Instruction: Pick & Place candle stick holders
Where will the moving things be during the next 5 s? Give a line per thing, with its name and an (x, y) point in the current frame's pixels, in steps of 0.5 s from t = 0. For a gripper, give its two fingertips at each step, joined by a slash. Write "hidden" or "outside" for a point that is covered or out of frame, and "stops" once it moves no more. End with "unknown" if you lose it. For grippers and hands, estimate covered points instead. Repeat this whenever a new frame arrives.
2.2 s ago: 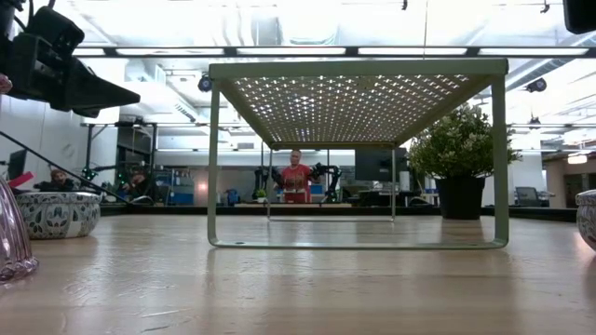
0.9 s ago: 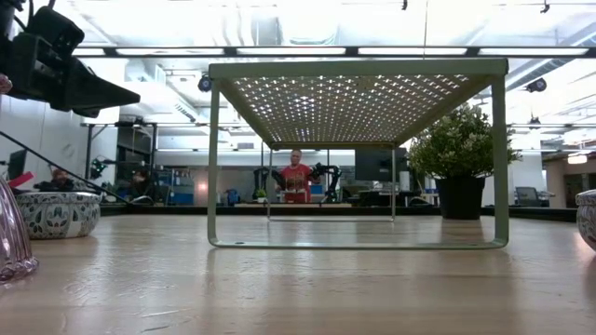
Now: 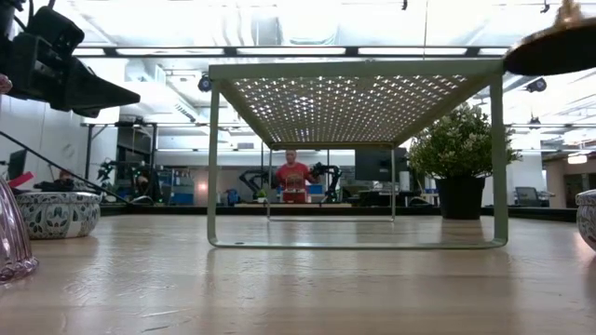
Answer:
brass candlestick holder: (564, 28) (503, 20) (440, 26) (405, 38) (389, 46) (378, 48) (379, 51) (380, 57) (379, 62) (375, 65) (373, 65)
green perforated metal shelf: (357, 149) (345, 150) stops
robot's right gripper: outside outside outside outside outside (368, 11)/(368, 11) (372, 12)/(372, 13) (374, 30)/(374, 31) (371, 32)/(371, 33) (366, 36)/(366, 36) (364, 38)/(364, 39)

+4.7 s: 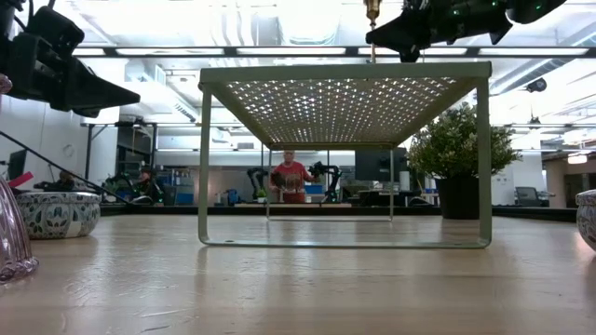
robot's right gripper: (364, 38)/(364, 38) (365, 39)/(364, 41) (370, 27)/(368, 35) (403, 0)/(393, 17) outside outside outside outside outside outside outside

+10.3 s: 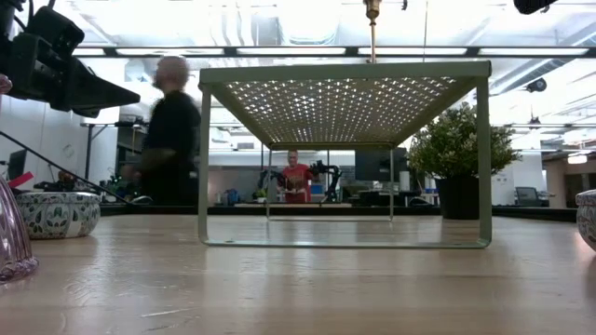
tall brass candlestick holder: hidden (568, 26) (481, 11) (427, 27) (397, 40) (388, 48) (385, 51) stops
robot's right gripper: outside outside outside outside outside outside outside (374, 3)/(375, 3) (375, 5)/(375, 5) stops

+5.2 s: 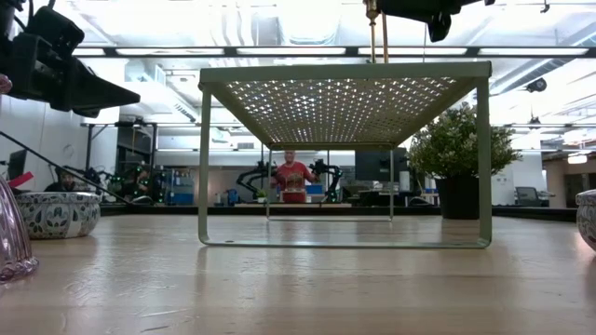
robot's left gripper: (131, 90)/(131, 90) (131, 90)/(131, 90) (131, 90)/(131, 90) (131, 90)/(131, 90) (131, 90)/(131, 90) (131, 90)/(131, 90) (131, 90)/(131, 90) (131, 90)/(131, 90) (120, 73)/(119, 71) outside outside
robot's right gripper: (375, 7)/(375, 8) (375, 7)/(376, 16) (383, 33)/(384, 44) (410, 39)/(407, 53) (503, 27)/(474, 51) outside/(539, 22) outside/(574, 7) outside/(574, 7) outside/(574, 7) outside/(574, 5) outside

